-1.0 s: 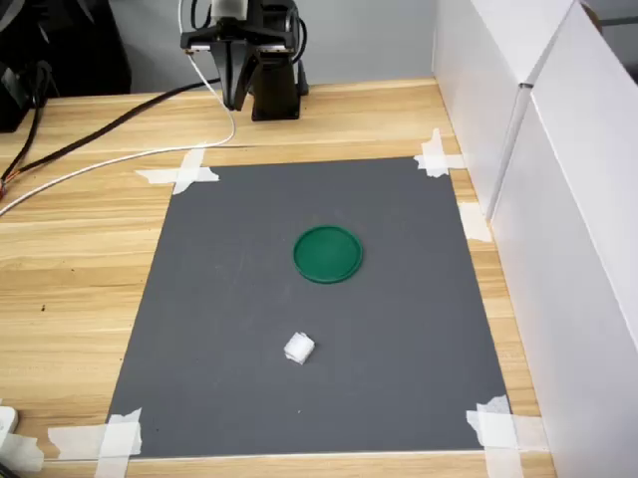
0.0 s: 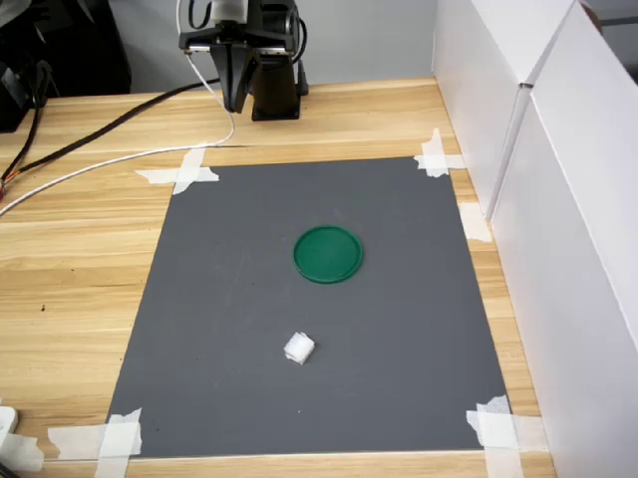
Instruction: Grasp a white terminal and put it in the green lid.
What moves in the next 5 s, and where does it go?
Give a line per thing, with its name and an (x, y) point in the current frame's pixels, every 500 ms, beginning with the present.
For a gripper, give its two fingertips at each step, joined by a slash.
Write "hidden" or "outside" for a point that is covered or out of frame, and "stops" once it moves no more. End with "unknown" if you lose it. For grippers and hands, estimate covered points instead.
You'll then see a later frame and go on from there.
white terminal: (299, 348) (299, 348) (299, 348) (299, 348) (299, 348) (299, 348) (299, 348) (299, 348) (299, 348) (299, 348) (307, 330)
gripper: (233, 119)/(233, 119) (216, 115)/(216, 115) (180, 155)/(180, 155) (165, 238)/(165, 238) (248, 277)/(248, 277) (296, 282)/(272, 307) (312, 280)/(264, 331) (316, 304)/(272, 356) (319, 322)/(275, 374) (317, 328)/(281, 370) (313, 332)/(291, 355)

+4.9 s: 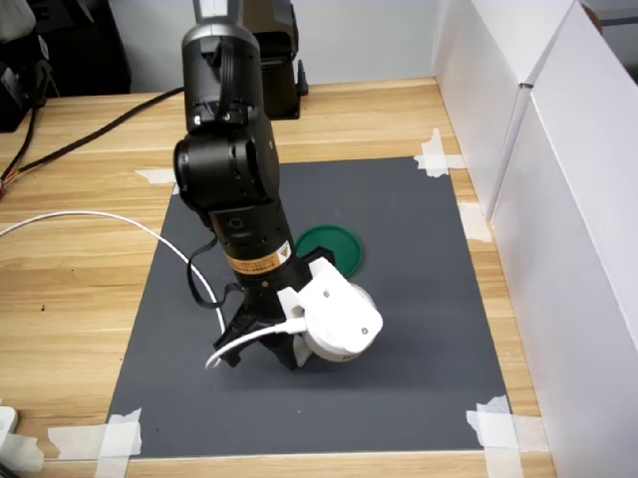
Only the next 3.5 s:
white terminal: (300, 350) (335, 250) (326, 241) (326, 237) (334, 240) stops
gripper: (311, 337)/(290, 360) (335, 248)/(316, 270) (321, 208)/(308, 227) (325, 231)/(313, 250) (335, 224)/(317, 255) (342, 162)/(322, 170) outside (203, 56)/(203, 56)

